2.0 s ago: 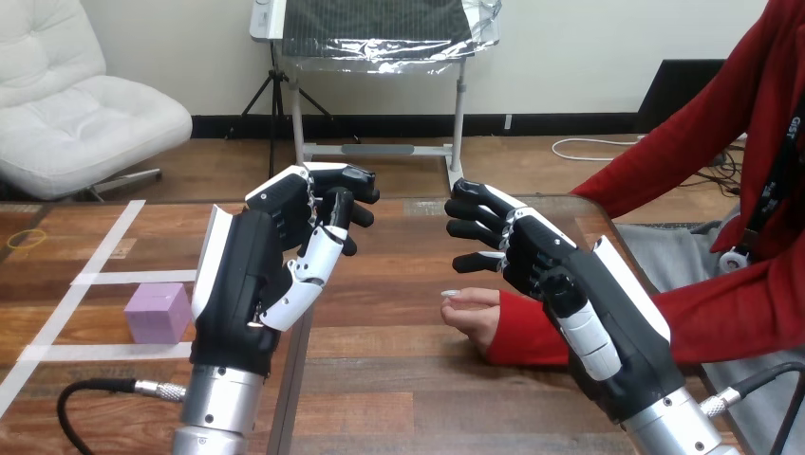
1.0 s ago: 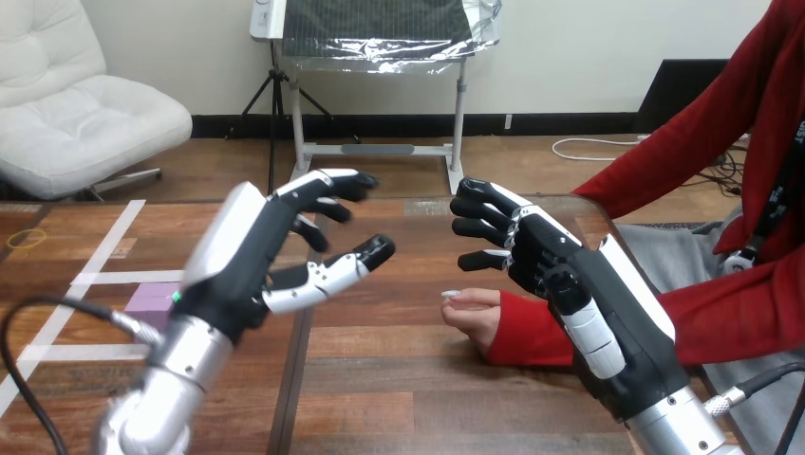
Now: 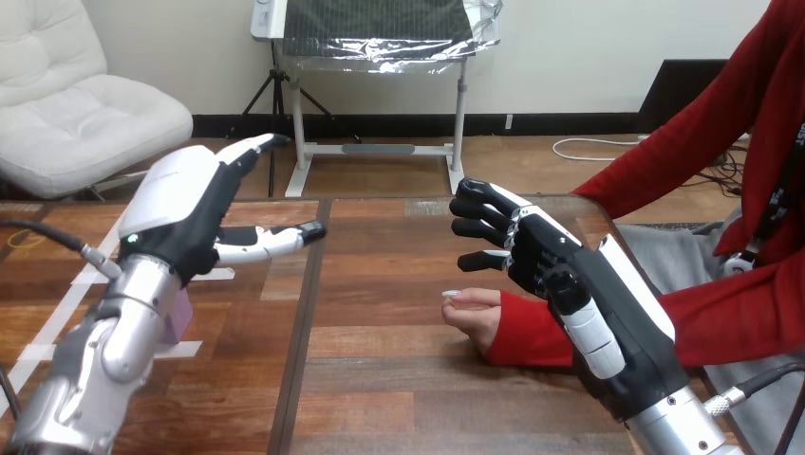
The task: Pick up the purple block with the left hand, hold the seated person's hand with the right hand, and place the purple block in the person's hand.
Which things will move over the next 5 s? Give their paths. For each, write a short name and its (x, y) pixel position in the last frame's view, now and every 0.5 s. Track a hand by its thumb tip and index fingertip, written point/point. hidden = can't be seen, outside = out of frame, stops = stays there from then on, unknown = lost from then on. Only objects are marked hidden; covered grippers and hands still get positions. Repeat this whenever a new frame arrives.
left robot hand: (323, 229)/(288, 140) (300, 237)/(260, 154) (273, 250)/(229, 174) (245, 260)/(200, 187) (233, 272)/(179, 204) (216, 297)/(167, 230) (217, 306)/(170, 239) (223, 315)/(178, 247) (234, 322)/(189, 255) (242, 329)/(196, 263) (247, 333)/(201, 267)
right robot hand: (561, 269)/(459, 186) (561, 269)/(459, 186) (561, 269)/(457, 189) (561, 269)/(455, 190) (561, 269)/(454, 192) (566, 267)/(453, 184) (566, 266)/(453, 182) (566, 266)/(452, 182) (566, 266)/(449, 185) (568, 267)/(445, 189) (570, 268)/(442, 193)

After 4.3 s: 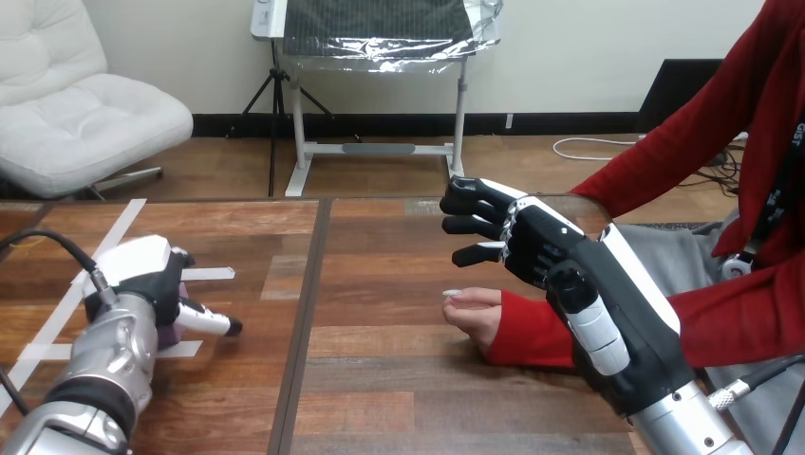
purple block: (156, 315) (157, 316) (157, 317) (159, 317) (162, 321) (169, 330) (175, 338) stops
left robot hand: (240, 328)/(194, 261) (245, 331)/(199, 265) (251, 335)/(205, 269) (249, 338)/(206, 272) (247, 335)/(209, 275) (245, 323)/(216, 276) (243, 311)/(222, 278) (238, 303)/(222, 278) (235, 300)/(218, 275) (238, 301)/(221, 275) (240, 315)/(220, 278)

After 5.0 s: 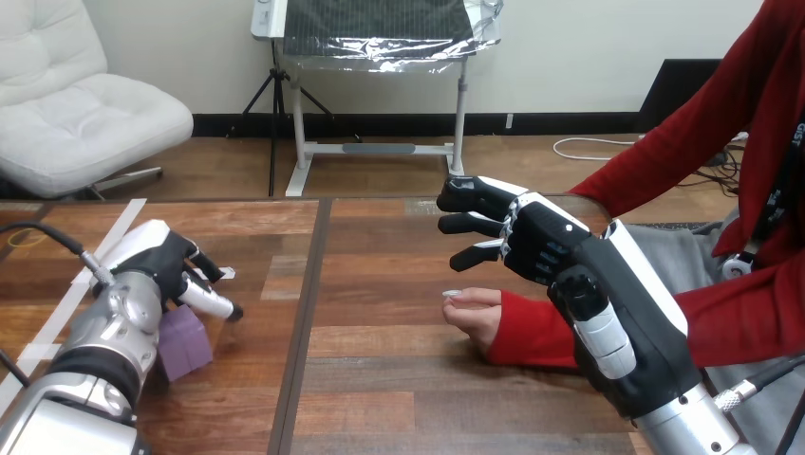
left robot hand: (240, 315)/(220, 278) (234, 332)/(211, 283) (231, 331)/(205, 275) (231, 331)/(201, 272) (234, 324)/(202, 265) (237, 314)/(204, 257) (241, 305)/(207, 250) (244, 303)/(209, 251) (242, 311)/(208, 255) (236, 323)/(206, 266) (225, 334)/(198, 272)

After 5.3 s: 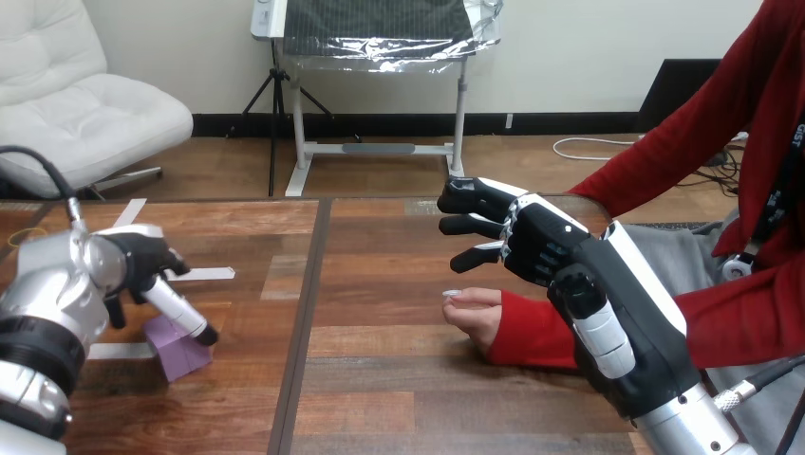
left robot hand: (214, 341)/(187, 271) (199, 353)/(169, 289) (196, 366)/(172, 299) (196, 371)/(174, 304) (195, 373)/(174, 309) (193, 374)/(172, 311) (185, 376)/(168, 313) (187, 370)/(174, 308) (189, 364)/(180, 303) stops

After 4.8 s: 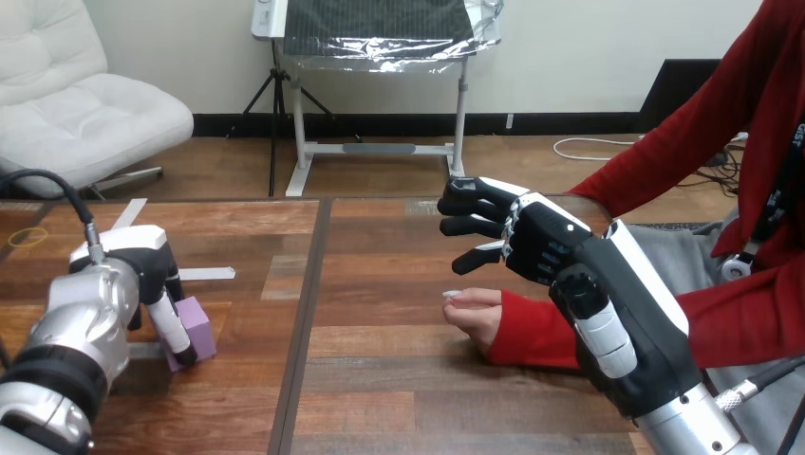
purple block: (182, 333) (182, 331) (200, 325) (230, 316) (248, 302) (267, 279) (287, 242) (301, 215) (303, 212) stops
left robot hand: (190, 361)/(181, 299) (191, 359)/(177, 298) (210, 354)/(194, 292) (242, 343)/(224, 282) (261, 329)/(242, 269) (282, 306)/(259, 246) (302, 272)/(276, 209) (315, 249)/(291, 180) (317, 247)/(293, 176) stops
right robot hand: (574, 270)/(439, 204) (552, 277)/(444, 207) (521, 282)/(474, 200) (517, 303)/(514, 200) (532, 315)/(540, 218) (550, 330)/(563, 235) (562, 347)/(570, 245) (564, 364)/(558, 255) (562, 385)/(547, 277) (561, 394)/(544, 291) (546, 386)/(534, 296)

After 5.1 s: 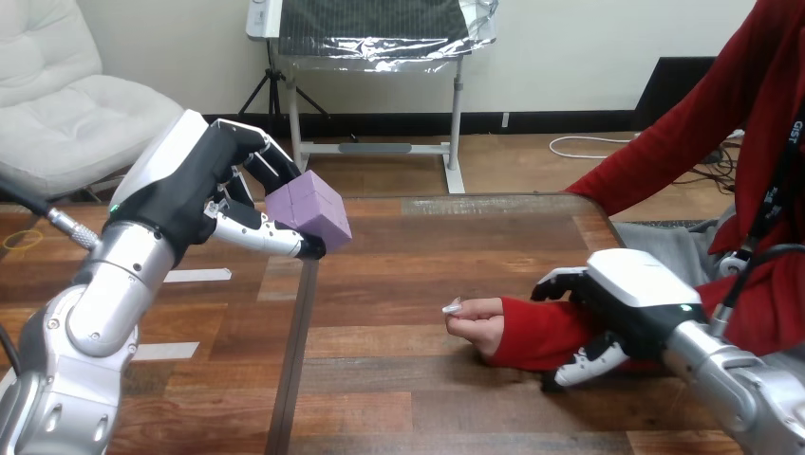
purple block: (308, 215) (308, 215) (307, 214) (307, 214) (307, 215) (303, 217) (302, 228) (309, 233) (328, 233) (351, 234) (374, 231)
left robot hand: (323, 249)/(299, 178) (323, 249)/(299, 178) (322, 248)/(298, 177) (323, 248)/(299, 177) (321, 248)/(297, 178) (317, 250)/(292, 181) (318, 257)/(292, 194) (326, 259)/(299, 201) (343, 258)/(315, 202) (366, 256)/(339, 203) (390, 252)/(362, 201)
right robot hand: (542, 383)/(532, 297) (526, 377)/(526, 300) (525, 369)/(540, 300) (529, 368)/(545, 299) (530, 369)/(546, 298) (532, 371)/(550, 299) (532, 366)/(551, 294) (527, 357)/(548, 284) (518, 345)/(541, 272) (508, 336)/(532, 263) (498, 329)/(523, 256)
person's hand: (445, 309)/(455, 319) (444, 310)/(454, 319) (441, 309)/(451, 319) (440, 304)/(449, 316) (440, 300)/(449, 314) (443, 300)/(452, 314) (442, 297)/(450, 312) (438, 283)/(443, 306) (436, 255)/(427, 292) (433, 227)/(400, 292) (430, 211)/(384, 296)

